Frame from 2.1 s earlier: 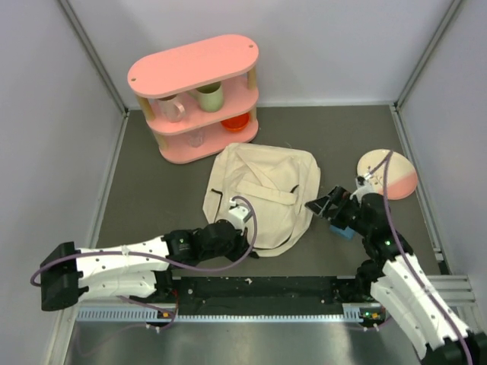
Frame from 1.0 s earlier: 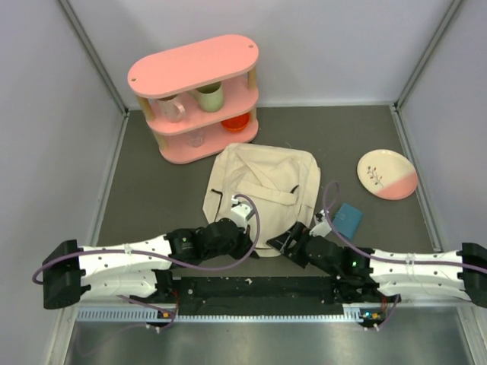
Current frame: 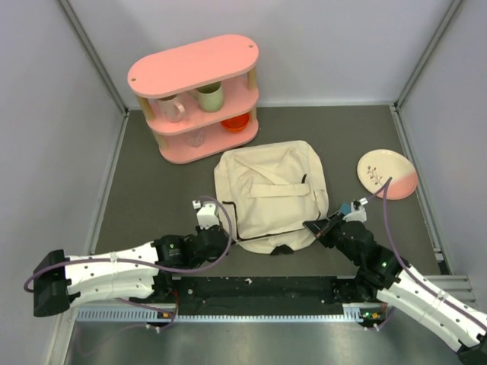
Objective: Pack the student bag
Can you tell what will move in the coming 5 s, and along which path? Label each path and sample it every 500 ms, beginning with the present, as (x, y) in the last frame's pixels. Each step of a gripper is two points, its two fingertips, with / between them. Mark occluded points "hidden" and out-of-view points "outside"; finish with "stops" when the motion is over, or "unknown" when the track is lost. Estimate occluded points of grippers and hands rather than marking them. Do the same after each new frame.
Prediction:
robot's left gripper: (228, 240)/(228, 240) (228, 234)/(228, 234) (230, 233)/(230, 233) (230, 227)/(230, 227) (228, 213)/(228, 213) (229, 204)/(230, 204) (200, 190)/(222, 188) (215, 198)/(236, 197) (224, 199)/(244, 198) (225, 203)/(245, 202) (224, 206)/(243, 206)
robot's right gripper: (306, 222)/(306, 222) (286, 234)/(296, 242) (253, 238)/(265, 248) (252, 234)/(252, 234) (263, 239)/(263, 239) (262, 241)/(262, 242) (244, 232)/(260, 230) (300, 180)/(314, 185) (297, 176)/(307, 180) (296, 176)/(298, 177) (294, 178)/(299, 179)

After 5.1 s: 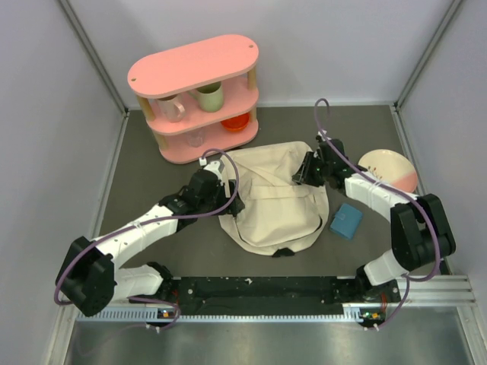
robot's left gripper: (223, 206)/(243, 206) (222, 209)/(242, 208) (226, 217)/(246, 216) (233, 216)/(251, 215) (235, 212)/(252, 212) (214, 212)/(234, 208) (216, 211)/(235, 204) (231, 213)/(244, 209) (224, 209)/(240, 206) (226, 177)/(245, 175) (248, 185)/(266, 185)
robot's right gripper: (294, 178)/(298, 180) (295, 178)/(295, 178) (283, 179)/(283, 179) (265, 175)/(265, 175) (242, 182)/(242, 182) (239, 181)/(239, 181) (245, 180)/(245, 180) (234, 184)/(234, 184) (238, 180)/(253, 182) (276, 166)/(291, 171) (281, 189)/(283, 189)

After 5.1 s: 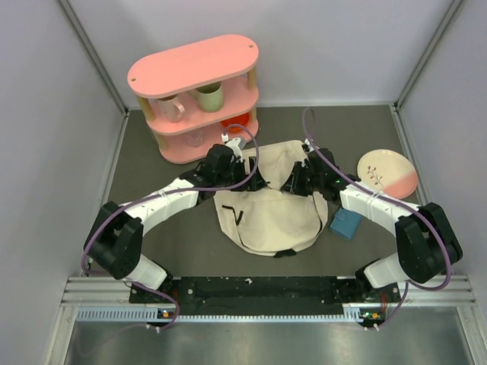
robot's left gripper: (248, 184)/(266, 184) (257, 184)/(275, 188) (256, 182)/(262, 183) (245, 186)/(245, 186) (235, 188)/(235, 188) (215, 183)/(234, 184) (218, 175)/(242, 177) (294, 180)/(314, 190) (319, 196)/(336, 204) (331, 202)/(349, 205) (330, 211)/(346, 208)
robot's right gripper: (281, 190)/(283, 190) (281, 191)/(282, 192) (280, 192)/(282, 192) (280, 192)/(281, 192) (275, 192)/(276, 193) (280, 191)/(288, 193) (328, 195)/(349, 210) (349, 212)/(368, 232) (346, 208)/(361, 226) (341, 205)/(352, 218) (342, 205)/(353, 221)

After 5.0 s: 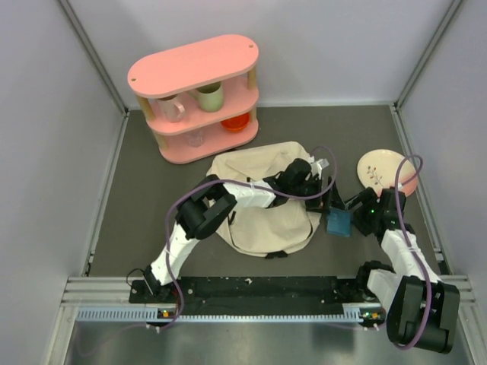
small blue wallet: (339, 218) (339, 219) (339, 219) (337, 216) (323, 198) (309, 180) (299, 174) (299, 179) (298, 177) (294, 181) (289, 185)
robot's left gripper: (330, 211)/(346, 209) (318, 209)/(336, 211) (319, 217)/(338, 224) (327, 217)/(344, 225) (327, 220)/(333, 223) (315, 211)/(317, 212) (301, 185)/(303, 185) (300, 184)/(302, 184) (297, 184)/(302, 185) (282, 173)/(295, 175) (289, 168)/(297, 169)
robot's right gripper: (342, 205)/(353, 221) (343, 207)/(355, 223) (340, 207)/(353, 221) (337, 208)/(348, 220) (334, 208)/(341, 216) (330, 196)/(342, 209) (310, 184)/(318, 190) (305, 183)/(309, 187) (302, 183)/(303, 183) (302, 186)/(302, 187) (295, 191)/(295, 191)

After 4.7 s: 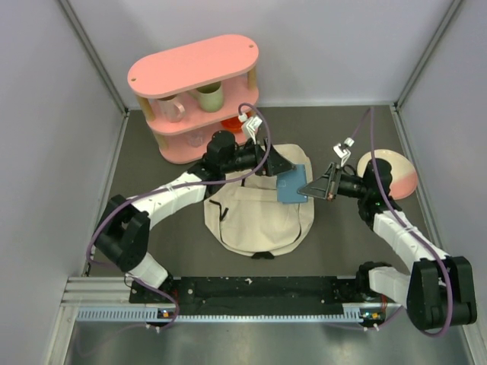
small blue wallet: (291, 184) (287, 185) (284, 184) (284, 185) (293, 186) (308, 186) (310, 186) (307, 186) (303, 185) (284, 192) (267, 200)
robot's left gripper: (285, 165)/(296, 167) (293, 169)/(294, 169) (288, 167)/(288, 167) (285, 170)/(286, 170) (253, 165)/(271, 167) (247, 179)/(266, 180) (252, 180)/(270, 179) (258, 181)/(258, 181) (258, 175)/(258, 175) (258, 170)/(258, 170) (258, 169)/(258, 169)
robot's right gripper: (298, 190)/(298, 190) (294, 190)/(295, 191) (288, 195)/(291, 197) (286, 194)/(286, 194) (295, 194)/(295, 194) (311, 192)/(311, 192) (311, 194)/(311, 194) (309, 195)/(309, 195) (304, 191)/(304, 191) (286, 193)/(286, 193) (270, 207)/(270, 207)

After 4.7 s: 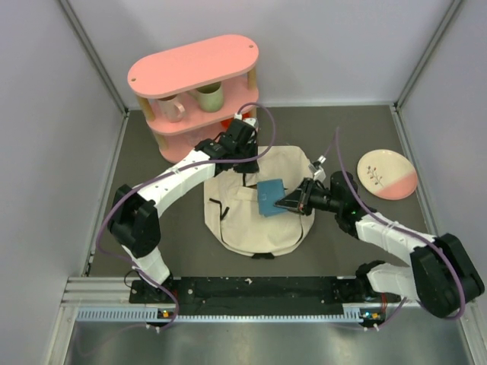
small blue wallet: (272, 197) (263, 203) (266, 200) (268, 196) (270, 188) (270, 180) (268, 174) (268, 174) hidden hidden hidden
robot's left gripper: (258, 170)/(258, 170) (258, 169)/(258, 169) (257, 169)/(257, 169) (257, 169)/(257, 169) (259, 169)/(259, 169) (263, 169)/(263, 169) (262, 169)/(262, 169) (254, 173)/(254, 173) (248, 177)/(248, 177) (235, 179)/(236, 179) (210, 190)/(230, 184)
robot's right gripper: (275, 204)/(275, 204) (267, 209)/(267, 209) (264, 203)/(264, 203) (271, 198)/(271, 199) (272, 185)/(272, 185) (269, 171)/(269, 171) (267, 174)/(271, 179) (261, 176)/(261, 177) (257, 173)/(260, 175) (268, 182)/(274, 186) (268, 179)/(279, 181)

